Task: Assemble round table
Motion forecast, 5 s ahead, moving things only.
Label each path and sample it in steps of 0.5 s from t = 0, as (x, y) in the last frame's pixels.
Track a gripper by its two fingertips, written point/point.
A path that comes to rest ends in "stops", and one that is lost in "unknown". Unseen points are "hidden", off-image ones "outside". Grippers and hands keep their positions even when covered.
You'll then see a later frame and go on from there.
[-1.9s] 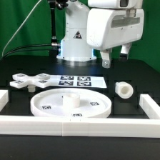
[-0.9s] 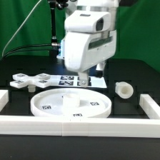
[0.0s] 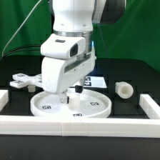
white round tabletop: (71, 104) (71, 104) (71, 104) (83, 106) (102, 108) (106, 108) stops
gripper: (65, 103)/(77, 93) (66, 104)/(75, 96) (67, 103)/(74, 97) (79, 105)/(85, 98) (98, 107)/(102, 101) (102, 108)/(107, 100) (99, 98)/(107, 89) (114, 82)/(130, 77) (126, 81)/(142, 77) (122, 75)/(141, 73) (120, 76)/(138, 73)

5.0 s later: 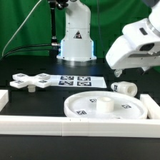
white cylindrical table leg: (125, 88) (125, 88) (125, 89) (125, 89) (125, 80) (122, 65) (121, 64) (118, 66) (115, 68) (112, 71) (109, 72)
gripper: (120, 76)/(138, 73) (119, 84)/(136, 81) (120, 90)/(137, 87) (122, 91)/(133, 89) (125, 84)/(135, 80) (121, 68)/(131, 64) (118, 67)/(130, 64) (116, 66)/(129, 64) (112, 65)/(126, 63) (104, 65)/(119, 64) (101, 63)/(116, 62)

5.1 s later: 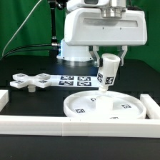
white cylindrical table leg: (109, 72) (104, 76) (108, 78) (109, 80) (109, 81) (108, 83) (104, 83) (103, 83) (104, 83) stops
gripper: (101, 65)/(116, 65) (96, 69)/(111, 69) (101, 71)/(116, 71) (102, 72)/(116, 72) (103, 76)/(117, 75) (100, 77)/(114, 76) (93, 75)/(116, 75) (89, 62)/(113, 63) (87, 63)/(112, 64) (96, 60)/(122, 57) (96, 67)/(120, 65)

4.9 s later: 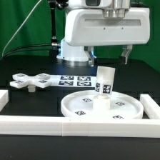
white cylindrical table leg: (105, 83) (105, 83) (105, 83) (105, 83) (107, 83) (108, 83) (108, 83) stops
gripper: (96, 65)/(120, 63) (95, 74)/(118, 72) (97, 76)/(113, 74) (98, 75)/(114, 74) (99, 75)/(116, 75) (102, 74)/(116, 76) (104, 74)/(115, 76) (98, 75)/(121, 76) (96, 77)/(123, 76) (98, 78)/(124, 76) (102, 79)/(121, 75)

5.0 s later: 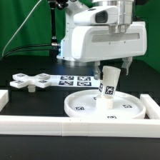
white cylindrical table leg: (109, 83) (109, 83) (109, 83) (108, 83) (108, 83) (107, 83) (106, 83) (105, 84) (106, 85) (105, 85) (106, 85)
gripper: (102, 79)/(121, 75) (107, 82)/(117, 76) (109, 82)/(111, 76) (109, 81)/(110, 77) (104, 81)/(110, 77) (102, 81)/(113, 77) (99, 80)/(114, 79) (96, 79)/(113, 79) (96, 79)/(112, 80) (101, 79)/(112, 81) (105, 79)/(112, 82)

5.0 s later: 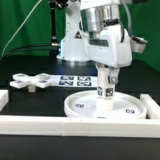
gripper: (105, 79)/(112, 82) (101, 78)/(121, 81) (98, 79)/(124, 79) (96, 80)/(124, 78) (96, 82)/(122, 77) (98, 83)/(118, 77) (101, 84)/(112, 78) (107, 84)/(106, 78) (112, 83)/(102, 79) (110, 83)/(102, 80) (108, 84)/(102, 80)

